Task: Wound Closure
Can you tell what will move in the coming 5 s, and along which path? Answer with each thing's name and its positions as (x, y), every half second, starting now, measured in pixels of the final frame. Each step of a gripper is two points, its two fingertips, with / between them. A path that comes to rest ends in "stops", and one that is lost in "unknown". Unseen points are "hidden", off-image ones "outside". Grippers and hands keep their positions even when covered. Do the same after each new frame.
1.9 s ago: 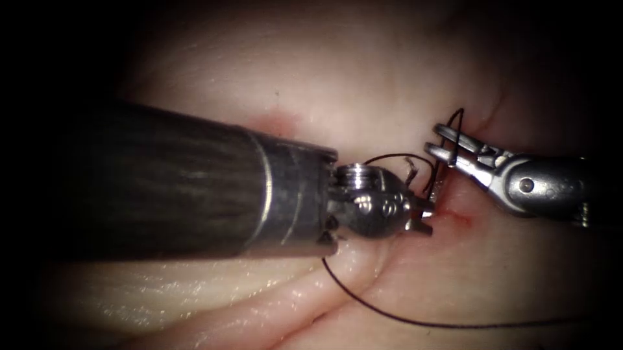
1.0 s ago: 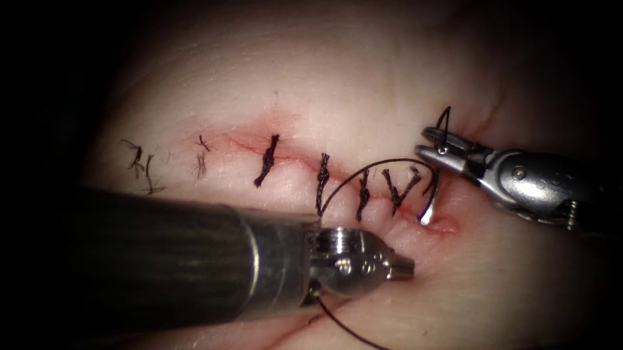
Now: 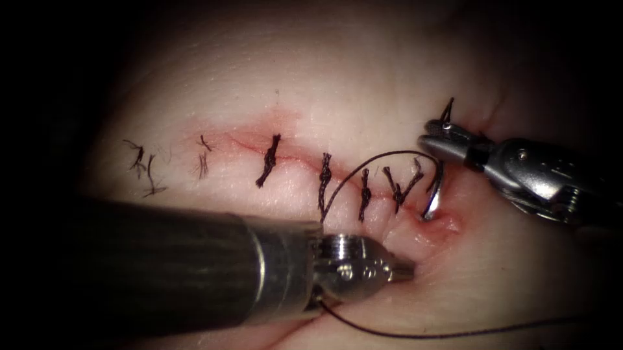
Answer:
curved suture needle: (437, 174) (436, 174) (436, 186) (437, 211) (443, 215) (451, 219) (468, 242) (459, 202) (456, 202) (472, 235) (497, 316)
black suture thread: (399, 253) (399, 248) (399, 249) (400, 262) (403, 259) (406, 257) (412, 262) (399, 248) (399, 248) (397, 251) (392, 259)
left gripper: (415, 265)/(414, 277) (411, 272)/(411, 282) (407, 279)/(407, 289) (401, 285)/(401, 295) (410, 283)/(410, 295) (413, 279)/(412, 292) (415, 271)/(413, 284) (448, 236)/(442, 271) (471, 236)/(465, 262) (488, 240)/(485, 262) outside
right gripper: (427, 125)/(420, 141) (421, 134)/(415, 147) (416, 155)/(413, 166) (415, 181)/(413, 194) (421, 176)/(419, 188) (422, 180)/(426, 193) (421, 182)/(440, 200) (454, 144)/(480, 157) (456, 156)/(479, 169) (466, 172)/(484, 197) (484, 197)/(493, 250)

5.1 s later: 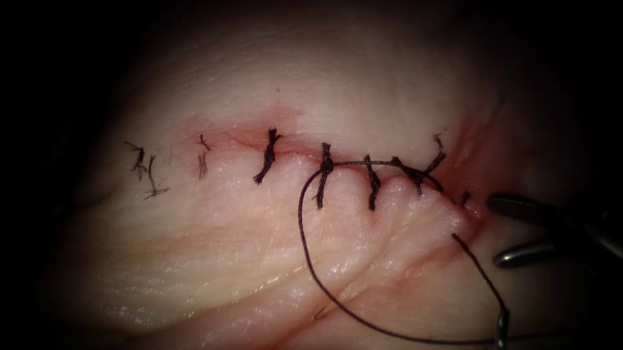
curved suture needle: (502, 332) (432, 264) (330, 284) (303, 204) (224, 63) hidden hidden hidden hidden hidden hidden
black suture thread: (391, 261) (399, 199) (394, 206) (391, 185) (333, 202) (269, 167) (257, 146) (268, 155) (279, 163) (284, 172) (278, 196)
left gripper: outside outside outside (292, 339)/(296, 349) (296, 67)/(307, 123) (161, 10)/(169, 32) (107, 0)/(117, 12) (127, 4)/(137, 19) (147, 8)/(156, 26) (154, 9)/(163, 27) (127, 2)/(134, 17)
right gripper: (488, 202)/(494, 261) (480, 212)/(466, 279) (417, 197)/(406, 232) (423, 267)/(419, 281) outside (421, 324)/(414, 349) (446, 212)/(422, 290) outside outside outside (463, 281)/(448, 321)

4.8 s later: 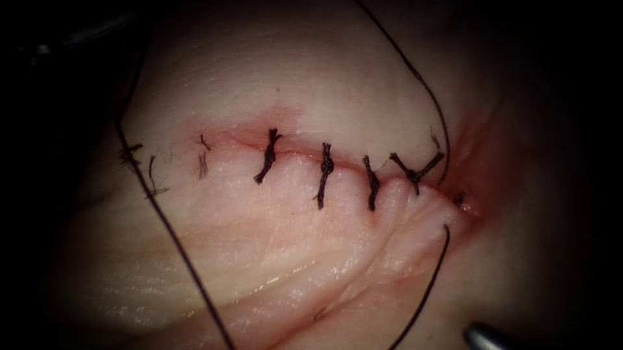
black suture thread: (271, 177) (290, 226) (290, 226) (349, 215) (408, 205) (443, 198) (442, 195) (442, 193) (442, 204) (443, 224) (398, 193)
left gripper: (127, 2)/(134, 17) outside outside outside outside (165, 12)/(174, 32) (175, 13)/(184, 34) (185, 13)/(195, 36) (199, 17)/(209, 41) (217, 23)/(226, 47) (298, 75)/(303, 100)
right gripper: (467, 332)/(458, 349) (457, 205)/(434, 280) (432, 228)/(428, 242) outside outside outside outside (424, 227)/(421, 241) outside outside outside

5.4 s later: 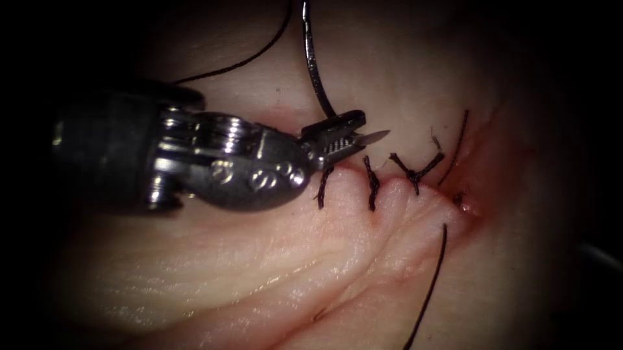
curved suture needle: (324, 86) (334, 111) (311, 101) (284, 90) (279, 94) (286, 97) (286, 95) (286, 95) (287, 96) (288, 101) (288, 105)
black suture thread: (362, 169) (353, 158) (351, 157) (354, 166) (360, 173) (346, 164) (332, 155) (327, 154) (317, 153) (312, 151) (313, 149)
left gripper: (363, 117)/(365, 143) (372, 140)/(371, 164) (349, 129)/(348, 152) (312, 99)/(313, 135) (289, 47)/(314, 155) (374, 82)/(400, 205) (429, 145)/(439, 229) (422, 171)/(422, 235) (411, 189)/(409, 239) (401, 195)/(400, 236) (394, 194)/(393, 233)
right gripper: (594, 204)/(581, 249) (572, 190)/(545, 249) (532, 174)/(515, 225) (503, 153)/(486, 204) (497, 136)/(478, 184) (488, 128)/(468, 168) (467, 127)/(450, 157) (457, 131)/(440, 156) (444, 139)/(436, 153) (447, 137)/(444, 144) (461, 128)/(458, 135)

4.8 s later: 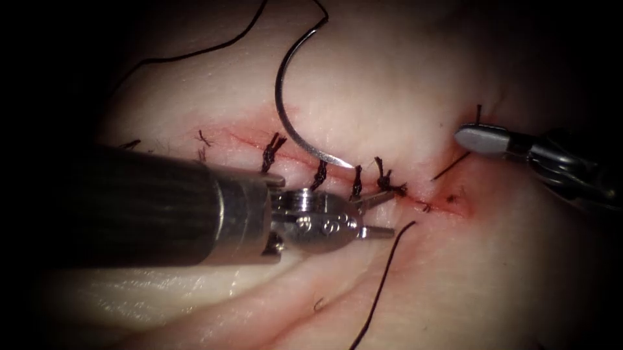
left gripper: (395, 193)/(394, 232) (393, 194)/(392, 233) (381, 203)/(381, 247) (372, 254)/(361, 297) (380, 278)/(367, 318) (379, 299)/(366, 334) (361, 315)/(345, 340) (343, 332)/(325, 347) (354, 325)/(331, 349) (366, 306)/(341, 349) (348, 291)/(328, 349)
right gripper: (458, 130)/(456, 137) (464, 125)/(461, 132) (484, 103)/(472, 138) (521, 105)/(510, 156) (530, 121)/(520, 186) (526, 129)/(515, 194) (526, 132)/(514, 197) (526, 135)/(514, 201) (523, 139)/(512, 205) (519, 145)/(507, 211) (515, 152)/(503, 220)

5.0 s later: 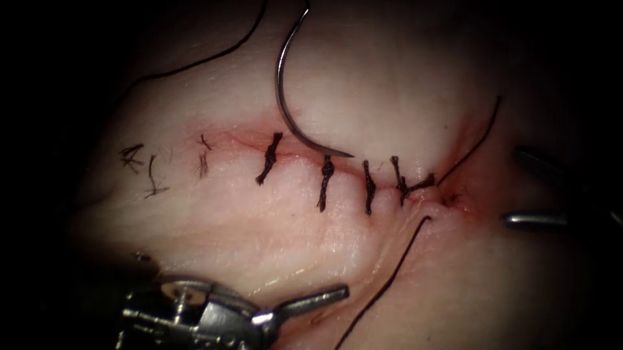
black suture thread: (321, 151) (321, 151) (321, 151) (326, 156) (323, 156) (323, 156) (329, 162) (339, 165) (341, 165) (336, 165) (311, 209)
left gripper: (348, 291)/(328, 349) (371, 267)/(355, 349) (390, 293)/(370, 349) (425, 274)/(422, 292) (427, 265)/(424, 283) (425, 265)/(422, 283) (432, 243)/(412, 325) (439, 273)/(417, 349) (454, 310)/(443, 347) (454, 330)/(449, 346) (394, 240)/(390, 260)
right gripper: (515, 152)/(503, 220) (515, 152)/(501, 220) (514, 154)/(501, 223) (452, 224)/(444, 303) (438, 192)/(414, 269) (393, 235)/(390, 247) (441, 208)/(438, 220) (480, 168)/(478, 181) (478, 148)/(477, 159) (473, 153)/(470, 165) (487, 156)/(473, 227)

